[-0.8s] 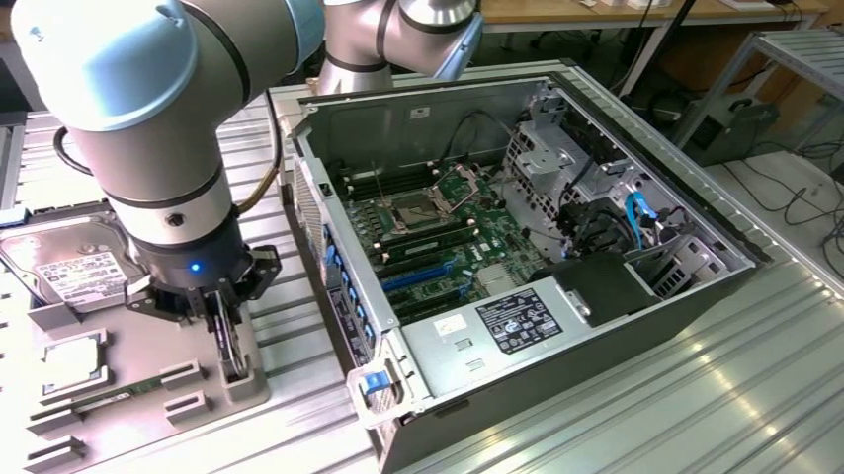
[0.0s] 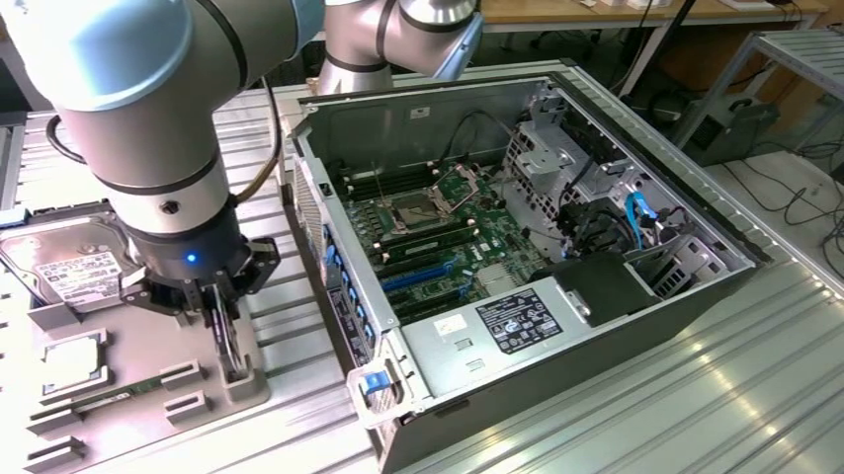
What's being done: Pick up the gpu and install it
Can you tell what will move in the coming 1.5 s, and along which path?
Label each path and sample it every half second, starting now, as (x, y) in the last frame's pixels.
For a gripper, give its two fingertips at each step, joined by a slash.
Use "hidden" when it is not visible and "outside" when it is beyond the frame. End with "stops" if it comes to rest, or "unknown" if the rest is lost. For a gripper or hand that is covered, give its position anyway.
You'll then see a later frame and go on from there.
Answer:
graphics card: (224, 330) (221, 322) (217, 314) (213, 306)
gripper: (233, 314)/(215, 320) (230, 307)/(212, 313) (228, 301)/(209, 307) (226, 294)/(206, 300)

